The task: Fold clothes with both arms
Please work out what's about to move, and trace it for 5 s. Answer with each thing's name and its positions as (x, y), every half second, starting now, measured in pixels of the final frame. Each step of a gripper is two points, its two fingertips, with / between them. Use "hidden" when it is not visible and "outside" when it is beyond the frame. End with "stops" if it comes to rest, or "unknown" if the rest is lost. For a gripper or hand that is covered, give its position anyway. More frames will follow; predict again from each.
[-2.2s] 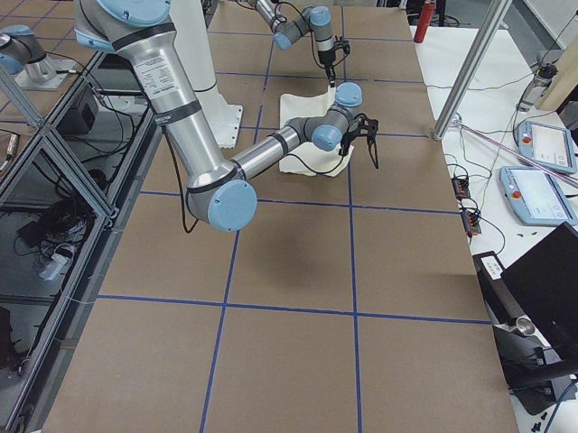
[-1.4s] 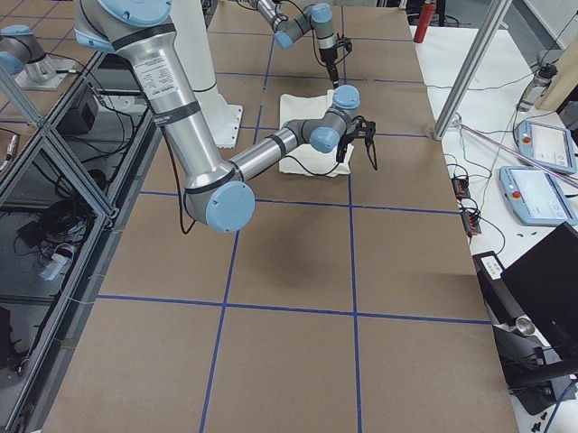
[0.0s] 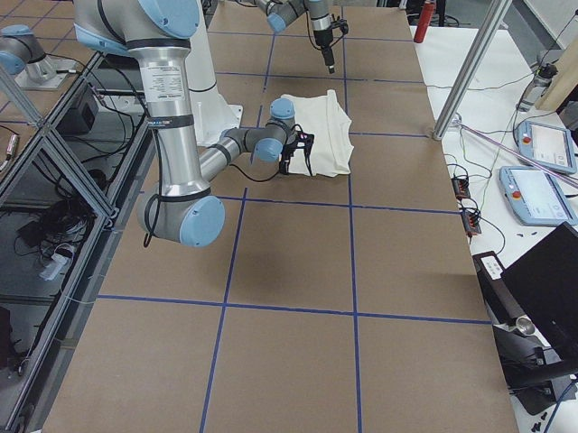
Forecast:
robot's right gripper: (291, 157)/(286, 174) (289, 161)/(286, 174) (287, 169)/(285, 176) (286, 172)/(286, 173) (286, 170)/(286, 171) (278, 169)/(278, 169) (255, 171)/(255, 171) (219, 174)/(219, 174) (219, 164)/(219, 164) (250, 150)/(246, 161) (266, 149)/(260, 167)

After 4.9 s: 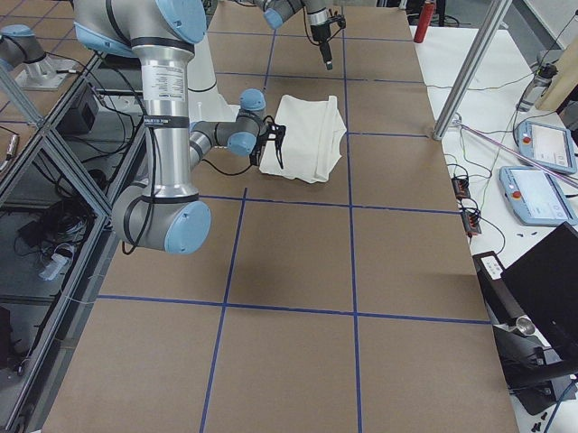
cream folded shirt: (304, 140) (304, 140) (304, 140) (304, 140) (301, 142) (292, 145) (278, 149) (263, 153) stops
robot's left gripper: (327, 63)/(330, 70) (326, 63)/(329, 69) (326, 62)/(329, 69) (326, 62)/(329, 69) (326, 62)/(329, 69) (326, 62)/(329, 68) (326, 62)/(329, 68) (319, 67)/(323, 73) (281, 90)/(287, 98) (269, 100)/(276, 109) (271, 103)/(277, 110)
robot's right gripper: (264, 147)/(258, 165) (269, 154)/(263, 171) (269, 159)/(263, 176) (268, 163)/(264, 174) (266, 169)/(265, 170) (247, 170)/(247, 170) (212, 162)/(212, 163) (225, 146)/(219, 157) (268, 122)/(259, 142) (285, 116)/(275, 137) (289, 117)/(279, 138)

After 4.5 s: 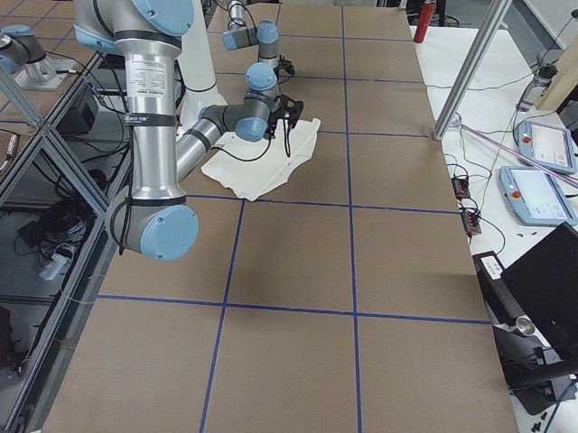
cream folded shirt: (263, 153) (263, 153) (263, 153) (263, 153) (266, 152) (283, 145) (300, 138) (315, 132) (324, 130) stops
robot's left gripper: (269, 100)/(276, 109) (271, 103)/(277, 110) (273, 106)/(276, 110) (275, 108)/(275, 108) (285, 104)/(285, 104) (307, 103)/(307, 103) (336, 97)/(337, 97) (362, 101)/(362, 101) (377, 107)/(377, 107) (380, 99)/(383, 102) (378, 92)/(383, 97)
robot's right gripper: (284, 116)/(275, 137) (289, 117)/(279, 138) (289, 117)/(280, 138) (290, 119)/(280, 140) (290, 120)/(281, 141) (291, 123)/(281, 144) (292, 125)/(283, 146) (293, 126)/(283, 146) (293, 125)/(283, 146) (295, 126)/(285, 146) (295, 129)/(287, 149)

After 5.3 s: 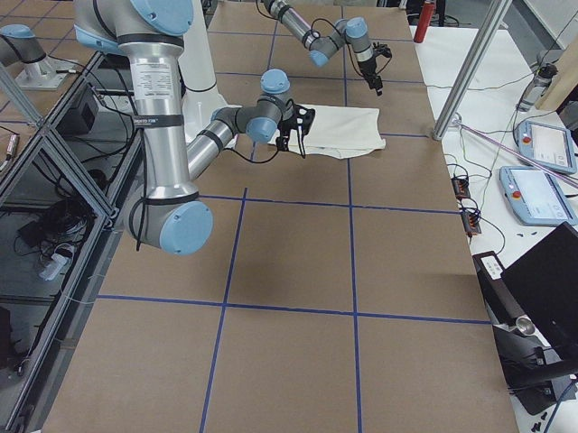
robot's left gripper: (360, 81)/(367, 87) (341, 64)/(346, 69) (336, 61)/(340, 65) (335, 62)/(339, 66) (335, 62)/(339, 66) (335, 62)/(339, 67) (333, 64)/(337, 68) (332, 65)/(336, 70) stops
robot's right gripper: (293, 128)/(287, 145) (289, 125)/(287, 139) (282, 130)/(282, 142) (278, 134)/(277, 144) (277, 136)/(276, 147) (276, 139)/(275, 149) (278, 142)/(277, 151) (282, 149)/(281, 157) (287, 146)/(286, 156) (293, 135)/(295, 146) (297, 136)/(300, 147)

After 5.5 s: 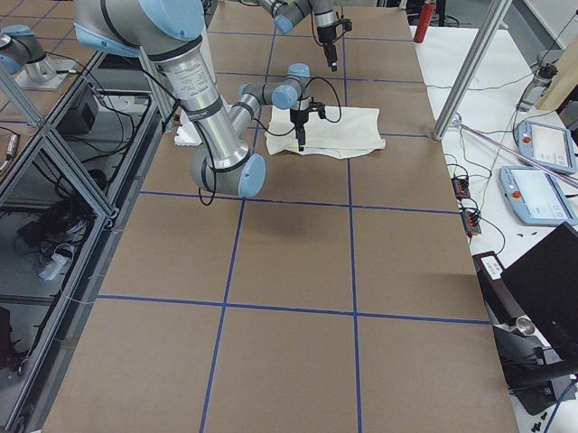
robot's left gripper: (331, 67)/(334, 72) (331, 67)/(334, 72) (331, 68)/(335, 72) (331, 67)/(335, 72) (331, 67)/(335, 72) (331, 68)/(335, 72) (331, 68)/(334, 73) (330, 69)/(334, 73) (319, 77)/(324, 81) (289, 93)/(298, 99) (279, 97)/(287, 105)
robot's right gripper: (298, 140)/(301, 151) (300, 143)/(302, 154) (303, 147)/(305, 157) (308, 151)/(310, 161) (317, 140)/(320, 150) (326, 144)/(330, 154) (331, 151)/(335, 161) (343, 166)/(349, 176) (345, 141)/(351, 153) (327, 116)/(330, 133) (318, 110)/(319, 126)

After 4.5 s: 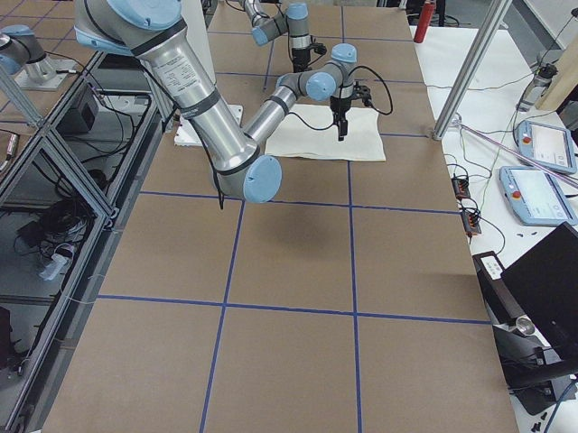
robot's left gripper: (290, 93)/(298, 99) (279, 97)/(287, 105) (275, 100)/(283, 108) (275, 102)/(281, 110) (275, 103)/(280, 109) (276, 104)/(280, 109) (275, 104)/(280, 109) (277, 106)/(277, 107) (275, 102)/(276, 102) stops
robot's right gripper: (328, 117)/(331, 133) (318, 110)/(319, 126) (317, 111)/(318, 128) (317, 112)/(318, 128) (317, 112)/(318, 128) (317, 113)/(318, 129) (317, 114)/(318, 130) (317, 115)/(318, 131) (313, 116)/(312, 132) (292, 121)/(285, 136) (277, 134)/(265, 146)

